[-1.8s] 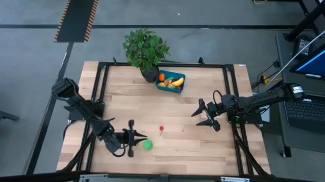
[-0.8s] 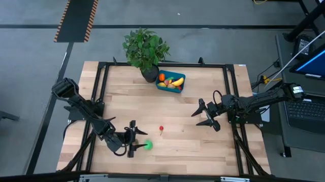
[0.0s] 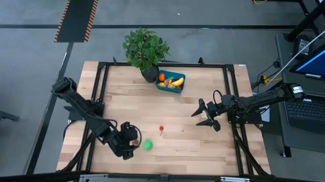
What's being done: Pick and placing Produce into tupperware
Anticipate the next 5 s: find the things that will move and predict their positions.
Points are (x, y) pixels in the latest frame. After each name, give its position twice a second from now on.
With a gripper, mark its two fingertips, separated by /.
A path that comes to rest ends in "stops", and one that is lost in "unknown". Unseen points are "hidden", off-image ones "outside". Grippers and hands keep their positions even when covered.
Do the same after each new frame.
strawberry with green top: (135, 143) (135, 143) (135, 143) hidden hidden hidden hidden hidden (139, 126) (143, 129) (149, 127)
robot's left gripper: (138, 137)/(139, 146) (135, 138)/(137, 147) (133, 139)/(136, 147) (134, 138)/(136, 146) (135, 137)/(137, 145) (135, 140)/(136, 145) (135, 140)/(136, 143) (135, 139)/(136, 142) (139, 127)/(140, 131) (144, 126)/(145, 130) (151, 127)/(150, 131)

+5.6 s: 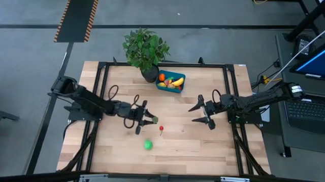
strawberry with green top: (155, 120) (165, 115) (166, 112) (166, 112) (166, 112) (166, 112) (166, 113) (166, 113) (167, 112) (168, 112) (173, 109)
robot's left gripper: (157, 119)/(156, 123) (167, 114)/(166, 117) (168, 112)/(167, 115) (168, 112)/(167, 115) (168, 112)/(167, 115) (168, 112)/(167, 115) (168, 112)/(167, 116) (168, 113)/(167, 116) (168, 112)/(167, 116) (169, 110)/(167, 117) (165, 111)/(162, 118)
robot's right gripper: (192, 121)/(189, 112) (181, 116)/(179, 106) (173, 115)/(171, 108) (167, 116)/(166, 110) (167, 116)/(166, 110) (166, 114)/(166, 112) (165, 115)/(165, 112) (164, 114)/(164, 112) (164, 113)/(164, 113) (166, 112)/(166, 112) (171, 111)/(171, 111)

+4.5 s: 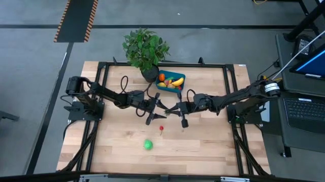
strawberry with green top: (168, 112) (173, 109) (179, 105) (182, 98) (182, 91) (179, 87) (176, 84) (172, 82) (170, 79) (169, 79) (167, 77)
robot's left gripper: (169, 110)/(167, 117) (165, 111)/(162, 118) (159, 112)/(157, 119) stops
robot's right gripper: (166, 112)/(166, 112) (171, 111)/(171, 111) (178, 106)/(178, 106) (180, 95)/(180, 95) (179, 91)/(179, 91) (177, 86)/(177, 86) (169, 77)/(169, 77) (168, 76)/(168, 76) stops

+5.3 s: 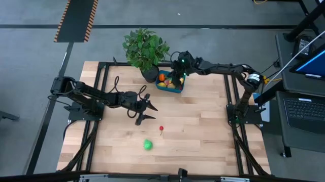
robot's left gripper: (158, 111)/(156, 118) (159, 108)/(157, 115) (159, 106)/(158, 113) (148, 106)/(147, 114) (147, 109)/(145, 116) (147, 105)/(146, 114) (147, 103)/(146, 114) (147, 106)/(146, 117) (151, 116)/(149, 128) (151, 121)/(146, 133) (148, 124)/(141, 132)
robot's right gripper: (167, 77)/(167, 76) (176, 83)/(176, 82) (185, 93)/(185, 92) (187, 105)/(187, 104) stops

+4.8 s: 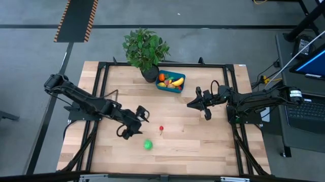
robot's left gripper: (149, 122)/(143, 132) (149, 125)/(141, 133) (151, 131)/(142, 136) (151, 140)/(142, 144) (152, 141)/(143, 145) (152, 143)/(142, 146) (152, 144)/(143, 148) (152, 145)/(142, 148) (151, 145)/(141, 150) stops

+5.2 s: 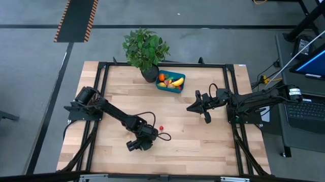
green toy pear: hidden hidden (148, 126) (151, 123) (150, 119) (147, 113) (146, 108) (146, 103) (149, 100) (157, 93) (163, 86)
robot's left gripper: (148, 145)/(142, 149) (150, 137)/(145, 142) (151, 125)/(146, 131) (158, 121)/(154, 128) (156, 117)/(153, 125) (151, 111)/(150, 119) (152, 107)/(151, 115) (150, 98)/(151, 106) (150, 97)/(152, 104) (162, 91)/(164, 98) (167, 82)/(169, 88)

